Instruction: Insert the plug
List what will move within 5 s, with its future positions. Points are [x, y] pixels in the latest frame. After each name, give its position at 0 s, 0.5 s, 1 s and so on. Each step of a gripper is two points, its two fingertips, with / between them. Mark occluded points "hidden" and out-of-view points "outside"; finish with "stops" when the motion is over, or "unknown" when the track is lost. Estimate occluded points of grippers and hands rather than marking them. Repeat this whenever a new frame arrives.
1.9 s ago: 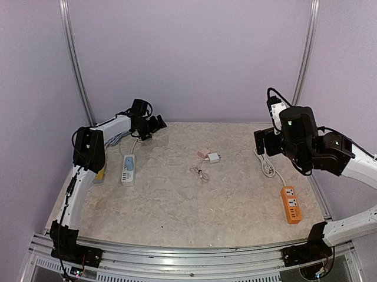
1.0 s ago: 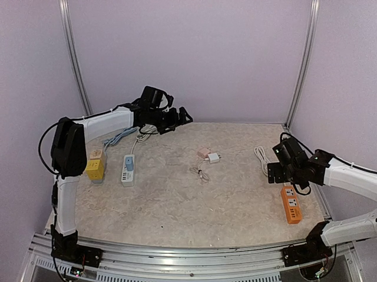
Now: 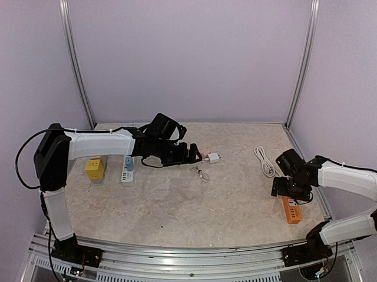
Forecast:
orange power strip: [291, 204] [289, 205] [275, 191] [248, 175] [231, 170] stops
robot's left gripper: [181, 161]/[201, 159] [182, 161]/[202, 159] [182, 163]/[202, 160] [180, 168]/[200, 165] [178, 166]/[198, 164] [185, 158]/[204, 157] [188, 173]/[206, 174] [193, 173]/[204, 173] [195, 175]/[196, 175] [193, 158]/[193, 158] [198, 165]/[198, 165]
robot's right gripper: [276, 191]/[299, 195] [279, 199]/[297, 204] [274, 189]/[284, 192] [242, 165]/[252, 166] [223, 167]/[240, 168] [242, 140]/[262, 142] [255, 142]/[275, 143] [259, 140]/[280, 141] [256, 143]/[276, 140] [247, 146]/[266, 137] [237, 157]/[251, 142]

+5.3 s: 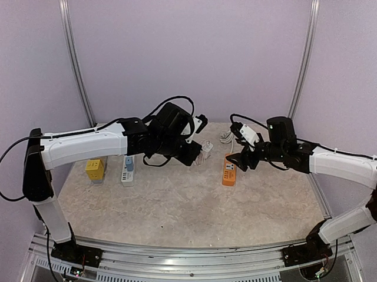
orange power strip: [229, 170] [229, 170] [229, 170] [229, 170] [229, 170] [229, 170] [229, 170] [229, 170] hidden hidden [220, 176]
white charger with cable: [206, 148] [210, 153] [211, 154] [212, 153] [214, 155] [230, 150] [244, 137] [280, 117] [276, 127] [272, 137] [247, 151]
robot's left gripper: [199, 153]/[199, 153] [200, 158]/[200, 158] [202, 159]/[202, 159] [202, 157]/[202, 157] [193, 150]/[212, 161] [184, 152]/[205, 162] [192, 160]/[215, 164] [217, 159]/[239, 162] [215, 175]/[236, 183] [219, 178]/[229, 182] [207, 185]/[217, 189]
robot's right gripper: [227, 159]/[237, 143] [211, 163]/[220, 147] [207, 160]/[216, 149] [211, 161]/[216, 155] [210, 162]/[215, 156] [228, 157]/[231, 150] [239, 145]/[243, 139] [274, 117]/[282, 114] [272, 131]/[280, 128] [268, 138]/[275, 134] [243, 152]/[250, 148]

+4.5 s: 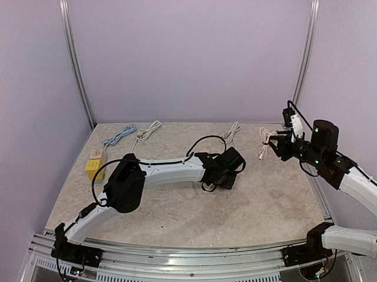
white charger with cable: [272, 137] [246, 152] [225, 159] [217, 163] [218, 170] [219, 171] [218, 169] [217, 171] [220, 170] [218, 170] [216, 171]
robot's left gripper: [219, 178]/[229, 182] [207, 185]/[217, 189] [193, 191]/[212, 199] [181, 186]/[203, 195] [179, 180]/[202, 189] stops
robot's right gripper: [268, 138]/[275, 134] [243, 152]/[250, 148] [221, 160]/[227, 156] [213, 164]/[219, 159] [214, 173]/[219, 168] [215, 174]/[220, 168] [215, 171]/[220, 165] [212, 173]/[217, 167] [216, 173]/[221, 167] [215, 173]/[220, 167] [213, 174]/[218, 168]

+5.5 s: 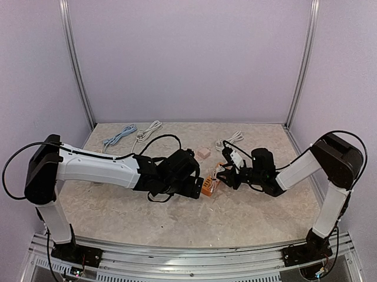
orange power strip: [213, 179] [213, 179] [213, 179] [213, 179] [214, 179] [214, 179] [215, 178] [214, 178] [206, 181] [202, 183] [198, 184]
white charger with cable: [219, 173] [217, 172] [217, 172] [218, 172] [219, 170] hidden hidden hidden [210, 172] [206, 174] [202, 176]
robot's left gripper: [176, 180]/[200, 186] [175, 180]/[199, 186] [175, 180]/[199, 186] [174, 181]/[198, 187] [179, 173]/[202, 179] [201, 171]/[223, 180] [198, 180]/[218, 189] [202, 185]/[214, 191] [193, 189]/[204, 194] [184, 193]/[195, 198] [178, 193]/[196, 200]
robot's right gripper: [216, 176]/[220, 170] [214, 176]/[219, 170] [214, 174]/[219, 169] [215, 183]/[223, 173] [220, 178]/[233, 163] [239, 168]/[256, 153] [243, 166]/[261, 152] [244, 155]/[263, 144] [214, 146]/[228, 136] [196, 151]/[207, 140] [195, 156]/[205, 146]

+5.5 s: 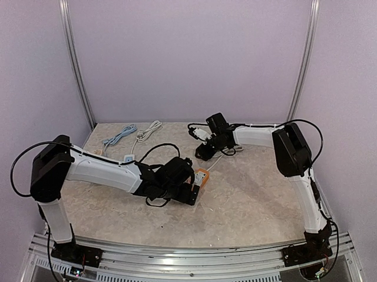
pink plug adapter: [202, 153] [202, 150] [207, 141] [223, 144] [237, 169] [236, 187] [235, 193] [233, 196] [232, 198] [230, 200] [231, 202]
robot's left gripper: [175, 187]/[197, 194] [173, 180]/[197, 187] [174, 169]/[197, 180] [190, 164]/[200, 192] [206, 158]/[206, 193] [220, 170]/[213, 199] [225, 177]/[216, 204] [229, 180]/[221, 201] [228, 188]/[221, 203] [230, 192]/[224, 204] [230, 195]/[226, 204]
robot's right gripper: [196, 157]/[203, 150] [196, 157]/[200, 152] [199, 135]/[204, 131] [222, 141]/[226, 136] [236, 169]/[237, 163] [235, 187]/[234, 181] [235, 192]/[233, 186] [231, 199]/[229, 193] stops

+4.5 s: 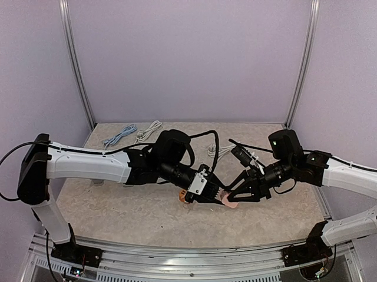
pink plug adapter: [230, 200] [231, 202] [232, 204] [235, 192] [234, 185] [235, 187] [235, 185] [236, 183] [240, 176] [242, 165] [243, 162]
robot's left gripper: [230, 193]/[225, 204] [230, 196]/[226, 204] [230, 199]/[227, 207] [232, 188]/[232, 196] [230, 183]/[231, 190] [231, 184]/[232, 192] [232, 184]/[233, 191] [230, 177]/[233, 196] [202, 154]/[218, 179] [188, 173]/[207, 190] [183, 179]/[201, 192]
robot's right gripper: [229, 199]/[227, 193] [229, 199]/[227, 194] [235, 189]/[232, 173] [242, 183]/[242, 161] [240, 190]/[240, 170] [239, 192]/[238, 175] [236, 193]/[235, 179] [236, 191]/[235, 184] [239, 182]/[240, 175] [241, 170]/[243, 163] [243, 167]/[244, 160]

